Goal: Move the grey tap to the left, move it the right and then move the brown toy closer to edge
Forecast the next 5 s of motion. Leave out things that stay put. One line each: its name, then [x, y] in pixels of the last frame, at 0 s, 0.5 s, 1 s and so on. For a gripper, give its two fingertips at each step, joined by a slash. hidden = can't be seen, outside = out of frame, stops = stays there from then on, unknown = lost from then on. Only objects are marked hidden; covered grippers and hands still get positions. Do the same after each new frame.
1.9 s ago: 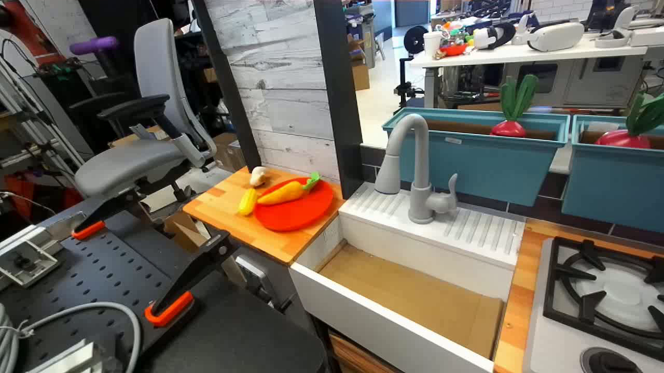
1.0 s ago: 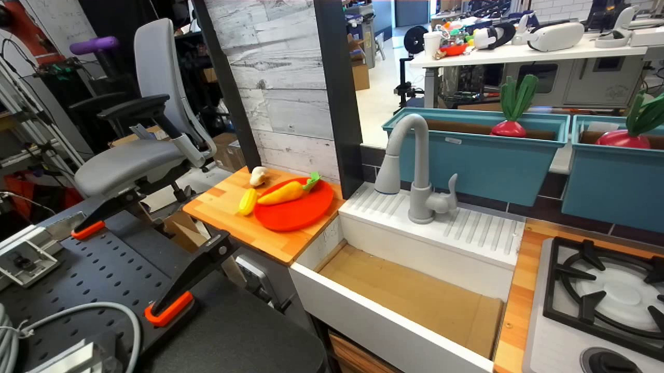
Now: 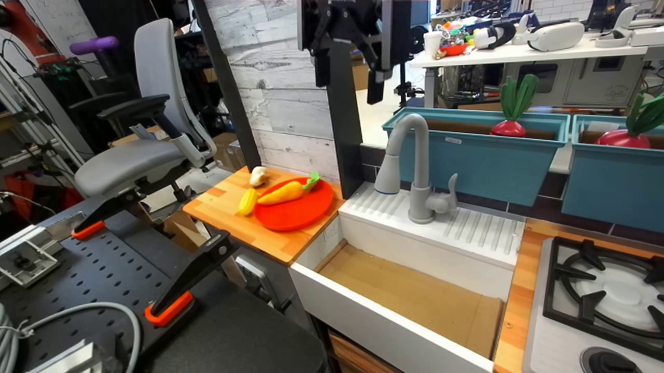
gripper: [371, 101]/[324, 86] [403, 141]/[359, 122] [400, 153]/[373, 140] [397, 154]/[387, 149] [395, 152]/[384, 148] [388, 147]/[380, 141] [385, 145]/[378, 138] [384, 145]/[362, 124] [384, 145]/[356, 119] [385, 137]/[356, 112] [391, 97]/[357, 78]

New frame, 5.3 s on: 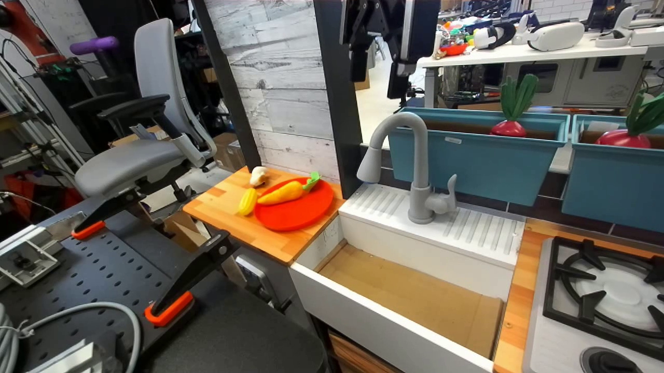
gripper: [393, 98]/[358, 83] [372, 132]/[342, 115] [375, 156]/[349, 138] [377, 153]/[362, 140] [380, 154]/[373, 148] [390, 159]/[380, 155] [402, 162]/[389, 159] [425, 163]/[389, 157] [447, 150]/[385, 147] [414, 116]/[353, 117] [336, 126]/[288, 126]

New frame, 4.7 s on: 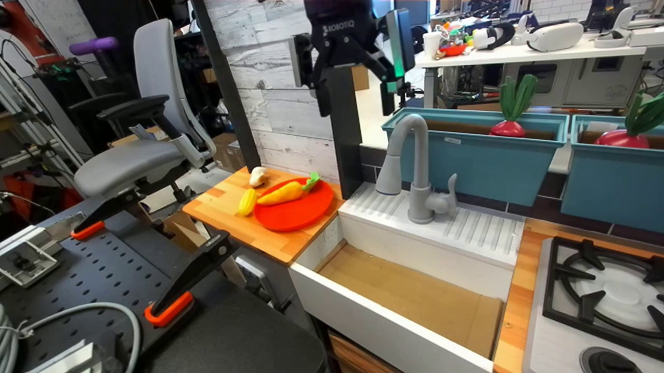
gripper: [387, 114]/[330, 115] [316, 129]/[270, 129] [275, 129]/[235, 131] [262, 143]/[227, 146] [264, 147]/[232, 151] [263, 155]/[231, 159] [263, 155]/[231, 159] [264, 161]/[233, 164] [265, 177]/[237, 177] [267, 176]/[240, 176] [263, 178]/[250, 177]

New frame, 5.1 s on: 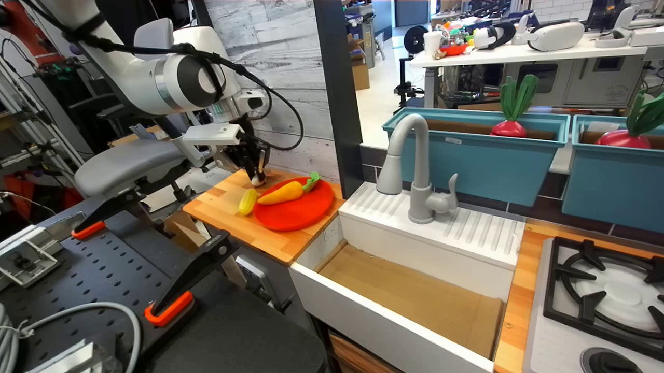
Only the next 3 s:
brown and white toy mushroom: [259, 176] [252, 175] [245, 173] [237, 173] [224, 197] [228, 205] [229, 204]
gripper: [262, 178]/[254, 178] [262, 177]/[259, 176] [253, 176]/[251, 175] [234, 175]/[232, 175] [221, 198]/[219, 198] [229, 203]/[222, 203] [240, 199]/[216, 200]

